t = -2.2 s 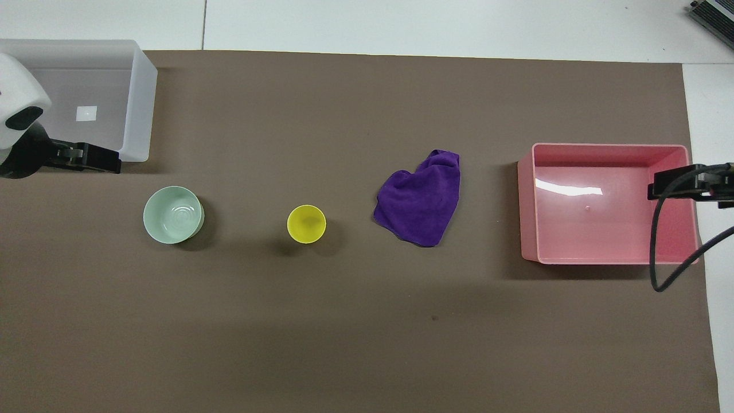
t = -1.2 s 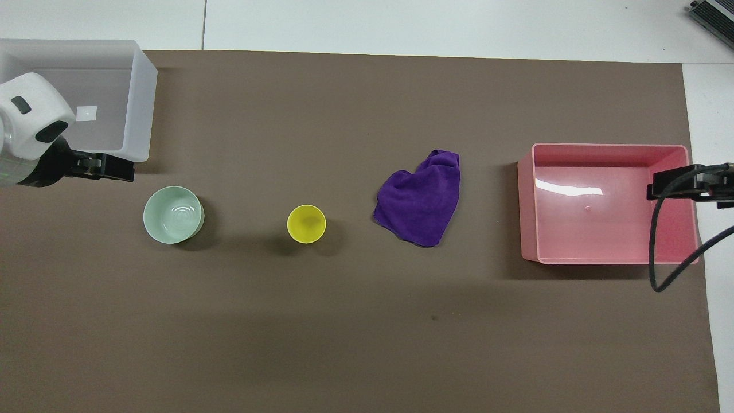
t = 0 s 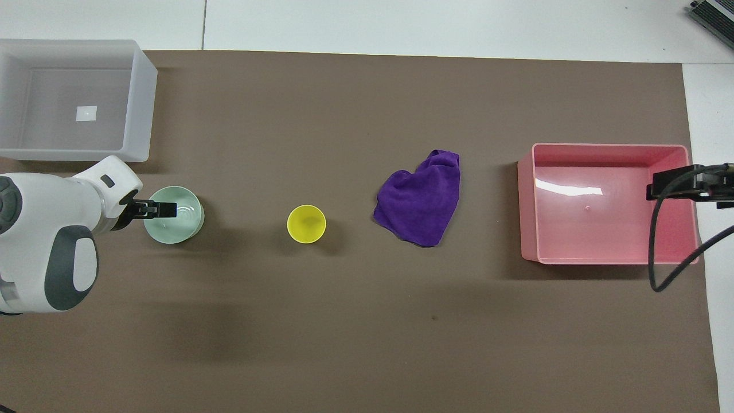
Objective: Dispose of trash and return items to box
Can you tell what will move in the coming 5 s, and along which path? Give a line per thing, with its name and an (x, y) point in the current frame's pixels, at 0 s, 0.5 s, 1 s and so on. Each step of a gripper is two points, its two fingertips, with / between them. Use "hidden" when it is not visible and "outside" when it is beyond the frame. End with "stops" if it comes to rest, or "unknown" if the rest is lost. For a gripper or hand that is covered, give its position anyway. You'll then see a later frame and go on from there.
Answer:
pale green bowl: (173, 215) (177, 215) (148, 182) (102, 137) (79, 104) (85, 99) (91, 103) stops
robot's left gripper: (176, 210)/(135, 210) (159, 209)/(151, 209) (126, 178)/(125, 178) (68, 139)/(66, 139) (52, 100)/(50, 100) (60, 102)/(59, 103) (68, 105)/(66, 105) (71, 94)/(38, 96) (72, 88)/(22, 87) (171, 133)/(121, 133) (260, 174)/(215, 169)
robot's right gripper: (716, 201)/(650, 194) (705, 200)/(640, 198) (704, 202)/(639, 200) (702, 203)/(637, 201) (697, 195)/(632, 193) (607, 171)/(551, 169) (539, 162)/(490, 160) (477, 168)/(434, 165) (451, 179)/(412, 175) (445, 184)/(420, 181) (442, 180)/(440, 180)

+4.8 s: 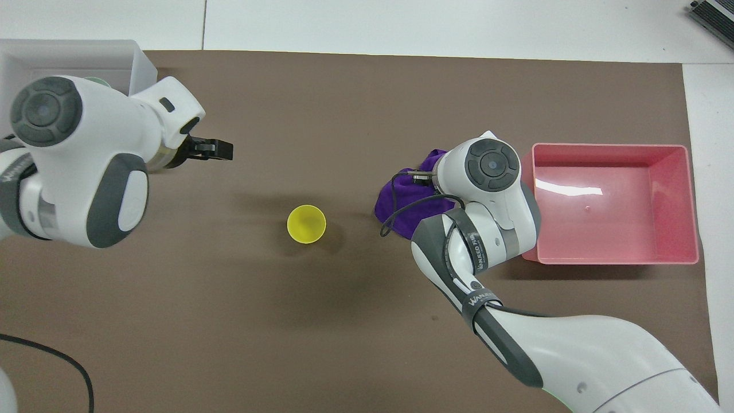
yellow cup: (306, 224) (306, 224) (306, 224) (297, 213) (211, 158) (142, 123) (67, 85) (72, 95) (82, 102) stops
purple cloth: (419, 197) (440, 193) (456, 196) (559, 190) (614, 200) (610, 211) (587, 215) stops
robot's left gripper: (223, 152)/(176, 149) (293, 203)/(250, 195) (300, 220)/(272, 216) (283, 211)/(281, 211) (185, 151)/(183, 151) (76, 100)/(74, 100) (44, 84)/(42, 85) (55, 96)/(53, 96) (68, 106)/(65, 106) (71, 97)/(35, 97) (87, 117)/(37, 112)
robot's right gripper: (440, 183)/(432, 182) (451, 176)/(449, 176) (489, 180)/(487, 179) (583, 168)/(580, 167) (642, 182)/(640, 182) (628, 199)/(626, 198) (615, 202)/(607, 202) (637, 197)/(594, 196) (623, 195)/(574, 191) (643, 195)/(586, 189) (702, 194)/(636, 189)

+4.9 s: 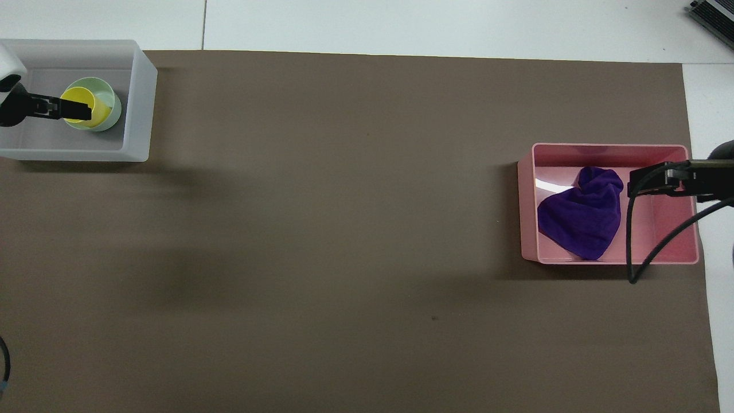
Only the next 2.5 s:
robot's left gripper: (83, 110)/(33, 105) (135, 160)/(80, 155) (144, 166)/(85, 161) (140, 157)/(79, 151) (129, 151)/(67, 145) (138, 162)/(77, 155)

